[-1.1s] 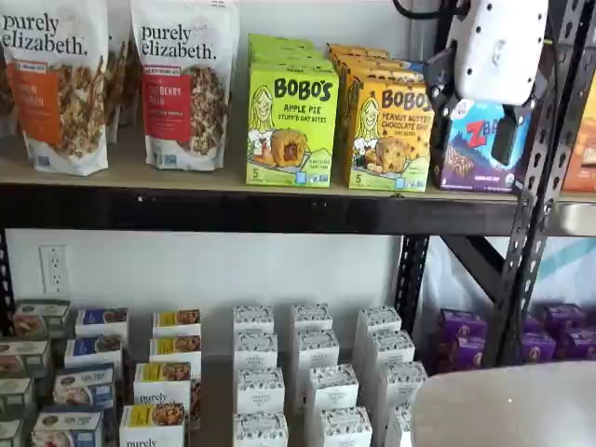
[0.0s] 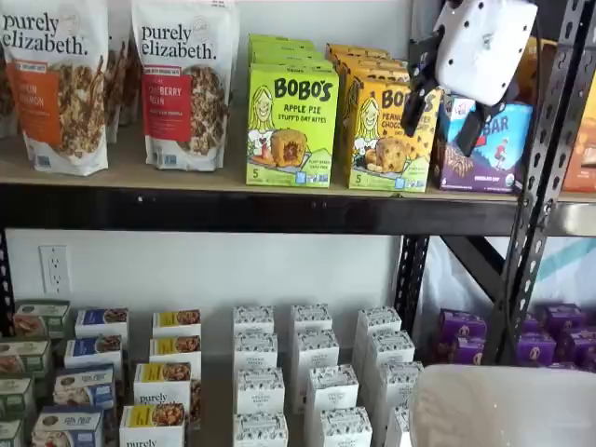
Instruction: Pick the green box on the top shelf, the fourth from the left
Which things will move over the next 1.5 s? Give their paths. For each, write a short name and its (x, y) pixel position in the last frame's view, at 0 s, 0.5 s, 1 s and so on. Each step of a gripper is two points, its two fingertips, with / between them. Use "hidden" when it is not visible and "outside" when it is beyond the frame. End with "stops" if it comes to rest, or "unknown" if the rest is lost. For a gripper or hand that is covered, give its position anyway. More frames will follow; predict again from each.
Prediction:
white gripper with black fingers: (409, 134)/(464, 154) (389, 113)/(442, 131) (360, 98)/(415, 115) (341, 94)/(396, 108)

